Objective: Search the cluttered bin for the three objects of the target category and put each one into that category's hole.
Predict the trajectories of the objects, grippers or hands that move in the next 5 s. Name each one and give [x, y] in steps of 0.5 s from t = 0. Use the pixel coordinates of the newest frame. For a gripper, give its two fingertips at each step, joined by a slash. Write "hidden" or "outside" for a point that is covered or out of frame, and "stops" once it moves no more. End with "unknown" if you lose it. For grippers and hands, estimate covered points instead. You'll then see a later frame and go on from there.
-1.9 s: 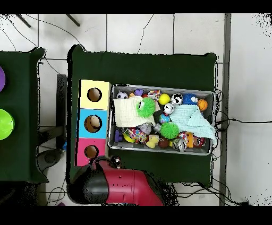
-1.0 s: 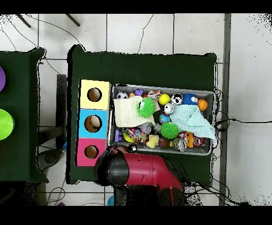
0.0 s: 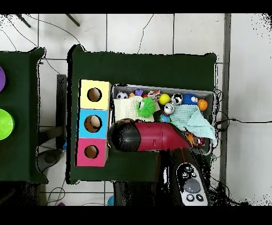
gripper: [127, 124]/[135, 122] [130, 118]/[139, 115] [137, 124]/[146, 121] [142, 128]/[150, 125] [146, 128]/[153, 125] [151, 130]/[159, 126] [156, 131]/[164, 128] [159, 133]/[167, 131] [153, 134]/[161, 131] [147, 138]/[154, 135] [147, 138]/[154, 135]

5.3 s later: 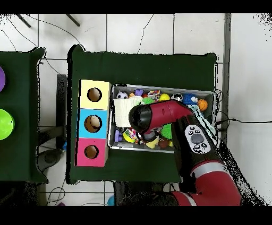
yellow plush duck: [152, 142] [152, 142] [152, 142] [152, 142] [152, 142] [152, 142] [152, 142] [152, 141] [152, 137] [145, 135] [129, 135]
gripper: [146, 139]/[154, 136] [146, 139]/[153, 135] [148, 139]/[155, 135] [150, 139]/[157, 135] [150, 138]/[157, 135] [152, 138]/[154, 137] [153, 138]/[153, 138] [154, 137]/[154, 137] [156, 131]/[156, 131] [149, 129]/[149, 129] [134, 130]/[134, 130]

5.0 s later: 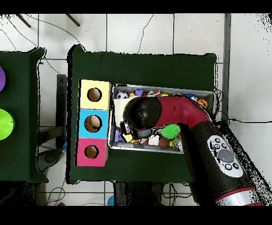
yellow plush duck: [129, 135] [112, 134] hidden hidden hidden [88, 155] stops
gripper: [134, 130]/[134, 130] [114, 125]/[114, 125] [99, 128]/[99, 128] [90, 133]/[90, 133] [87, 141]/[87, 141] [90, 148]/[90, 148] [92, 150]/[92, 150] [93, 150]/[93, 150] [93, 148]/[93, 148] stops

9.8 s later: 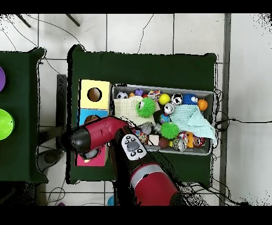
gripper: [92, 148]/[92, 147] [90, 150]/[94, 147] [90, 150]/[94, 147] [90, 150]/[94, 147] [90, 150]/[94, 147] [90, 149]/[94, 147] [92, 145]/[99, 141] [92, 145]/[99, 140] [95, 142]/[103, 137] [105, 137]/[112, 131] [122, 131]/[129, 127]

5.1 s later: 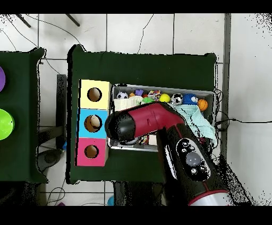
cream cloth: [133, 112] [133, 112] [133, 112] [133, 112] [133, 112] [133, 112] [133, 112] [133, 112] [133, 112] [136, 114] [147, 118]
green spiky ball with eyes: [146, 107] [146, 107] hidden hidden hidden hidden hidden hidden hidden [151, 111] [164, 111]
gripper: [128, 129]/[136, 125] [131, 124]/[139, 120] [122, 118]/[129, 114] [119, 115]/[125, 110] [124, 113]/[130, 108] [126, 113]/[132, 109] [127, 112]/[133, 108] [130, 112]/[130, 112] [130, 111]/[130, 111] [138, 114]/[138, 114] [160, 116]/[160, 116]

